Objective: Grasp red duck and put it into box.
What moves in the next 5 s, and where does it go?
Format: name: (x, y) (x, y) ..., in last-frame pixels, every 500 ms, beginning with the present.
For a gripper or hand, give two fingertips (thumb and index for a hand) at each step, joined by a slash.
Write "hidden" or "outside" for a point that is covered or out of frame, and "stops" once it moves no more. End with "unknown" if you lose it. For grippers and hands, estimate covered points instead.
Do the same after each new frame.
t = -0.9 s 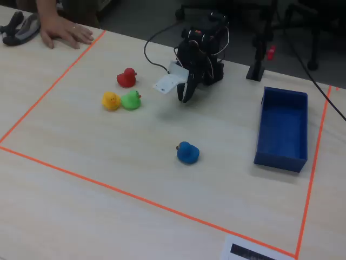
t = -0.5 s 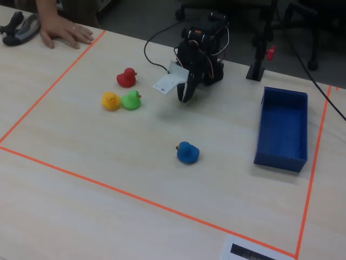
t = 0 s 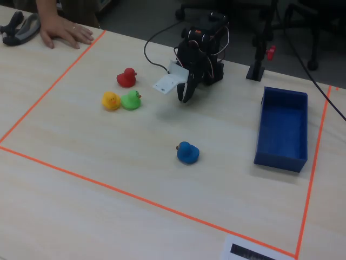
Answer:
gripper: (182, 102)/(183, 102) (182, 102)/(183, 102) (182, 102)/(183, 102) (182, 102)/(183, 102) (183, 102)/(183, 102) (167, 99)/(173, 103) (122, 51)/(129, 63) (109, 50)/(114, 64) (109, 52)/(113, 66) (116, 63)/(120, 76) (116, 69)/(121, 83)

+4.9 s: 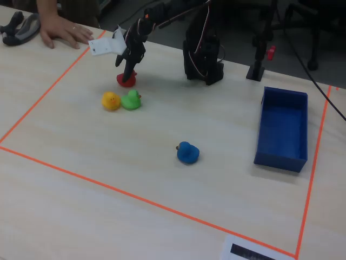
red rubber duck: (127, 78) (127, 78) (126, 77) (124, 73) (149, 66) (226, 76) (281, 91) (282, 107) (275, 118) stops
human hand: (52, 47)/(77, 48) (52, 47)/(77, 48) (52, 47)/(77, 48) (52, 47)/(77, 48) (52, 47)/(77, 48) (52, 47)/(77, 48) (52, 47)/(77, 48) (61, 27)/(74, 35) outside outside outside
gripper: (116, 68)/(120, 82) (120, 72)/(124, 86) (122, 75)/(126, 87) (125, 76)/(126, 78) (127, 61)/(128, 62) (229, 89)/(231, 89) (281, 97)/(284, 97) (274, 112)/(292, 112) (230, 94)/(236, 93) (194, 104)/(194, 104) (191, 104)/(191, 104)

